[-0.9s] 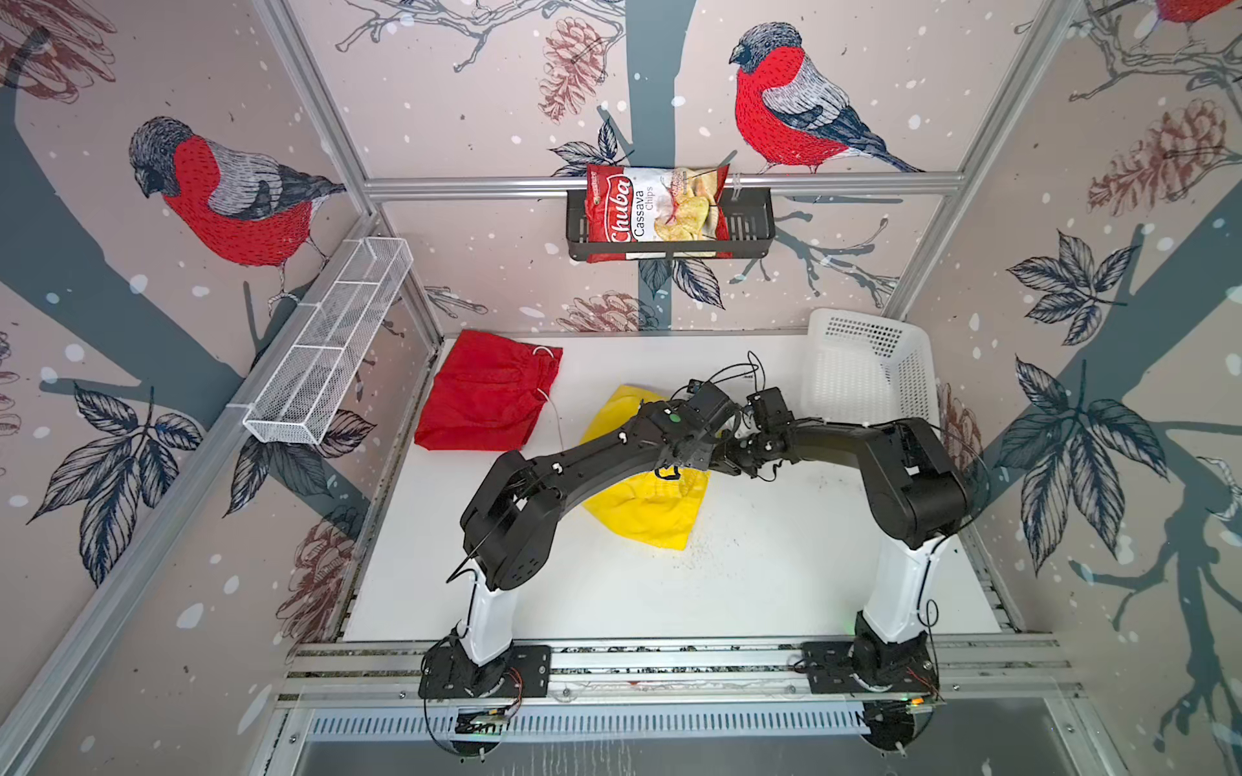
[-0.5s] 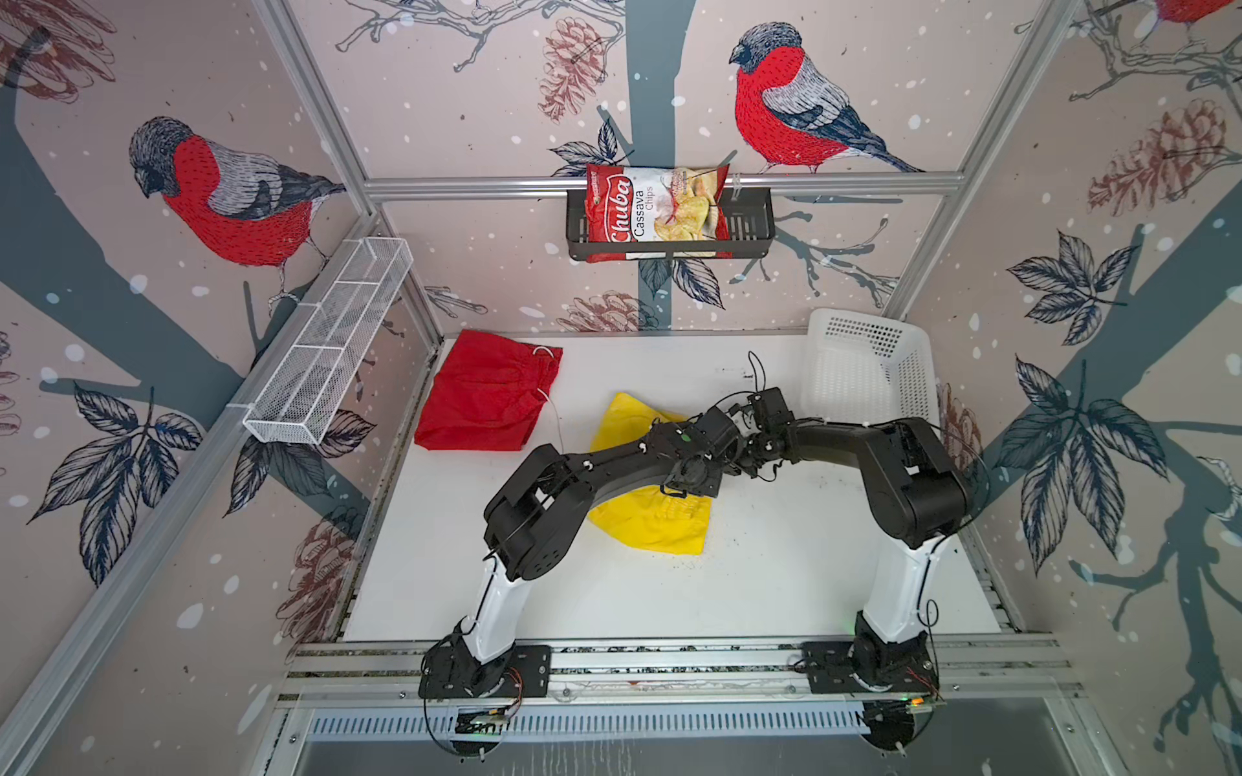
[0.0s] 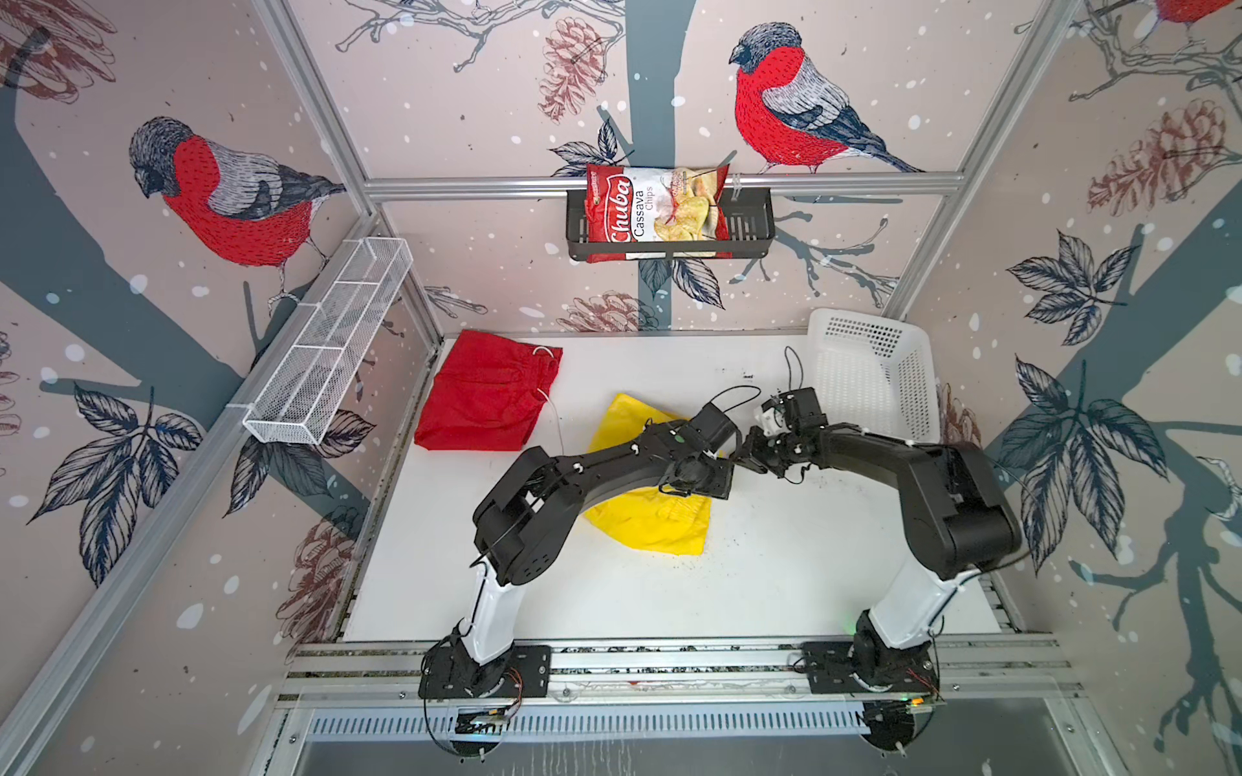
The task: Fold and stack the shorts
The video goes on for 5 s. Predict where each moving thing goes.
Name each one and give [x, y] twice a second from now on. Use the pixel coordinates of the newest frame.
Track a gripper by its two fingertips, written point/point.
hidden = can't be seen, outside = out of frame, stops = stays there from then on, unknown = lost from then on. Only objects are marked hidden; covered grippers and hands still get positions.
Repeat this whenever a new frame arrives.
yellow shorts: [650, 475] [650, 479] [658, 474] [666, 475] [664, 477] [662, 479] [666, 473] [666, 469] [652, 445] [627, 407] [578, 395]
robot's left gripper: [702, 481]/[729, 486] [648, 456]/[661, 456] [619, 512]/[624, 511] [649, 517]/[664, 515] [606, 491]/[615, 488] [599, 519]/[607, 517] [587, 457]/[609, 451] [594, 472]/[618, 464] [618, 459]/[620, 458] [582, 378]/[583, 378] [537, 346]/[539, 346]
robot's right gripper: [729, 459]/[730, 459] [702, 432]/[704, 434] [680, 442]/[681, 442] [685, 409]/[685, 410] [607, 408]/[609, 408] [597, 430]/[599, 431] [623, 408]/[626, 409] [719, 402]/[735, 405] [742, 405]/[758, 411] [732, 417]/[744, 421] [732, 421]/[741, 426]

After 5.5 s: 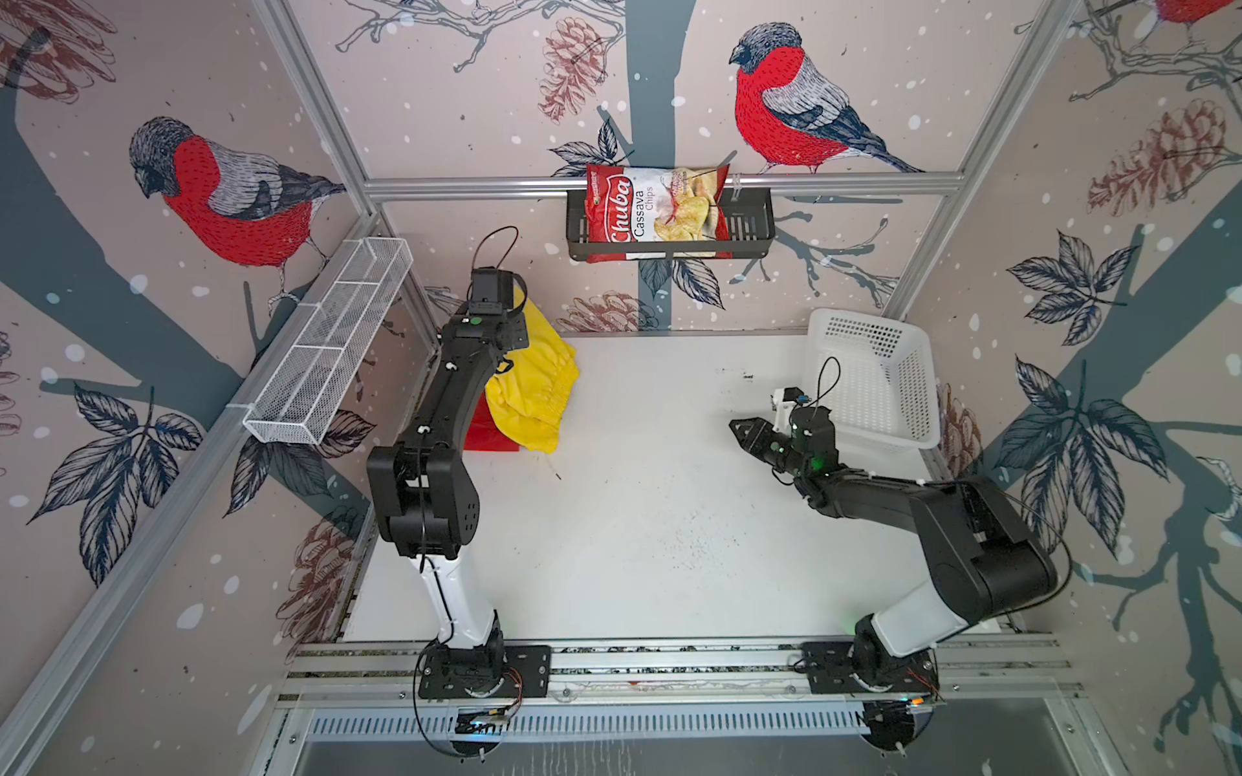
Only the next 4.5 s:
robot's left gripper: [499, 331]/[501, 331] [448, 347]/[483, 339] [477, 383]/[504, 374] [474, 387]/[523, 371] [461, 428]/[510, 411] [461, 468]/[509, 452] [464, 435]/[510, 424] [467, 458]/[514, 449] [475, 436]/[522, 431] [479, 434]/[527, 430]
robot's right gripper: [731, 423]/[739, 428] [732, 424]/[738, 429] [731, 423]/[738, 429] [731, 385]/[749, 385] [835, 392]/[888, 411] [847, 443]/[902, 462] [866, 466]/[916, 493] [846, 435]/[892, 454] [811, 432]/[856, 434] [811, 429]/[857, 431]

